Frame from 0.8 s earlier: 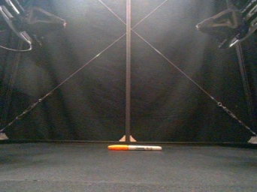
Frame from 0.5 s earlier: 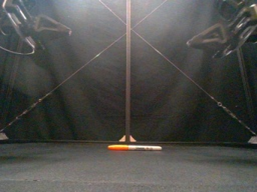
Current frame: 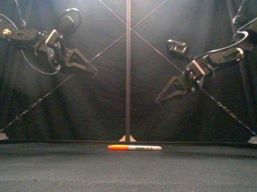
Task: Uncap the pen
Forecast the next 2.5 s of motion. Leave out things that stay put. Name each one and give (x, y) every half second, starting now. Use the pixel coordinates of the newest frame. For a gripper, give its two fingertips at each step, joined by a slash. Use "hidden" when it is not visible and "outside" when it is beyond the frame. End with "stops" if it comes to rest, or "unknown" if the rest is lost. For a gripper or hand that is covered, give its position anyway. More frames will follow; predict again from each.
marker pen with orange cap: (135, 148) (135, 148) (136, 148) (132, 139) (127, 131) (124, 124)
left gripper: (96, 71)/(96, 74) (102, 94)/(103, 95) (107, 117)/(110, 117) (107, 120)/(109, 119) (106, 123)/(108, 122) (105, 125)/(108, 124)
right gripper: (157, 101)/(157, 102) (152, 125)/(152, 125) (147, 150)/(147, 148) (143, 141)/(143, 139) (139, 132)/(139, 130) (136, 125)/(136, 123)

